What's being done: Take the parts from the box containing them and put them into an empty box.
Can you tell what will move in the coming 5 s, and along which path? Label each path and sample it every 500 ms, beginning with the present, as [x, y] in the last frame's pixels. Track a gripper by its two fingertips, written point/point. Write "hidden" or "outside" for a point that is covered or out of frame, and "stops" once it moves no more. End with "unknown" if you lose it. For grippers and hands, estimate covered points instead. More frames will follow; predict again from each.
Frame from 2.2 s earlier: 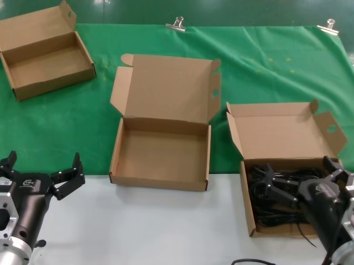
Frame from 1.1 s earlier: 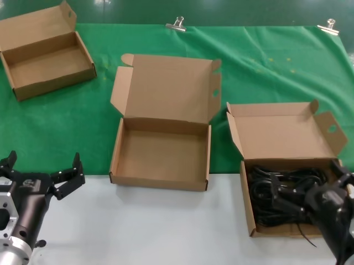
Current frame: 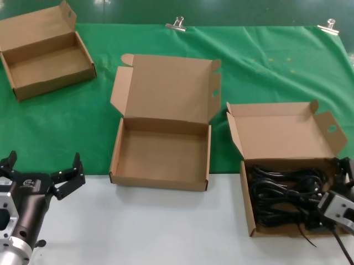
coiled black power cable: [292, 195] [292, 195] [291, 195] [289, 192] [290, 185] [291, 179] [287, 168] [253, 142] [201, 127] [178, 130] [175, 142]
cardboard box with several cables: [291, 168] [291, 168] [291, 168] [291, 168] [291, 165] [291, 162] stops
right gripper: [296, 206]/[325, 160] [289, 200]/[313, 154] [285, 196]/[306, 155] [283, 193]/[297, 158] [286, 187]/[295, 163] [289, 181]/[293, 168] [287, 172]/[289, 163] [253, 146]/[256, 138] [201, 130]/[203, 122] [177, 133]/[179, 125] [172, 139]/[178, 124]

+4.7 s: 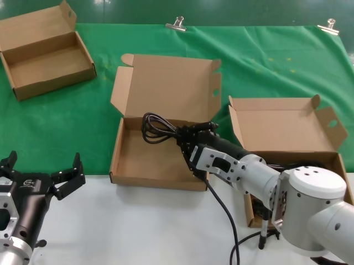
coiled black power cable: [176, 132] [175, 149] [174, 152] stops
right gripper: [175, 135]/[178, 128] [170, 142]/[178, 122] [185, 152]/[203, 114] [188, 155]/[216, 111] [182, 154]/[218, 112] [185, 152]/[229, 116] [204, 150]/[254, 124] [236, 155]/[291, 139] [254, 159]/[311, 149] [260, 161]/[317, 152] [265, 163]/[323, 155]

